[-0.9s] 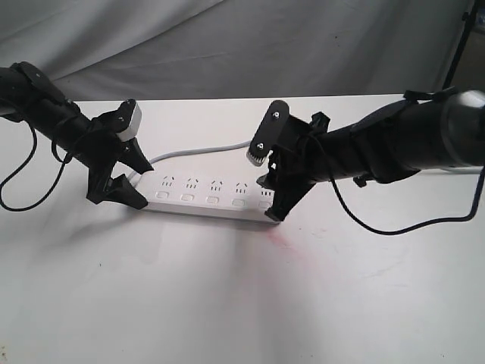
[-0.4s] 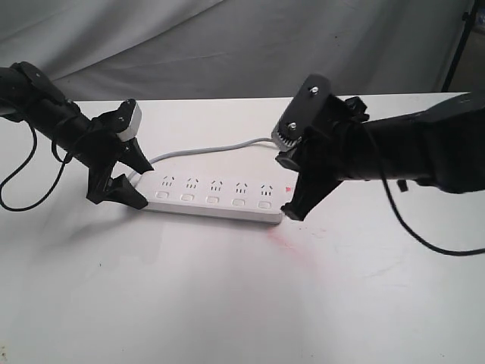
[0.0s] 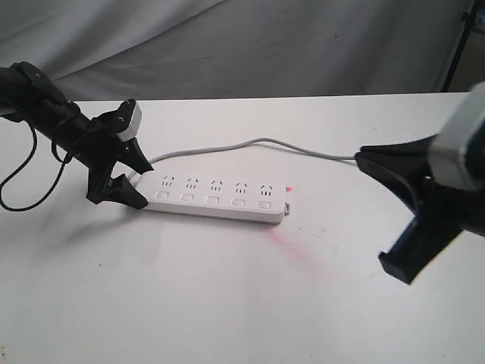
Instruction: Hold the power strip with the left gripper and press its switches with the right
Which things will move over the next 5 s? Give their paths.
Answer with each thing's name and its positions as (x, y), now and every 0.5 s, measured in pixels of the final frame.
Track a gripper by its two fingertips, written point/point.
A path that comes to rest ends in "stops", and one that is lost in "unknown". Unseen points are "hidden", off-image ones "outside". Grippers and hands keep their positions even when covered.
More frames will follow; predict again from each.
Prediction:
robot's left gripper: (156, 162)/(153, 193) (156, 162)/(153, 193) (156, 162)/(153, 193) (156, 162)/(153, 193) (156, 162)/(153, 193) (156, 162)/(153, 193) (156, 162)/(153, 193) (156, 162)/(153, 193) (158, 161)/(156, 195) (84, 93)/(99, 116) outside
robot's right gripper: (390, 146)/(390, 146) (429, 141)/(429, 141) outside outside outside outside stops

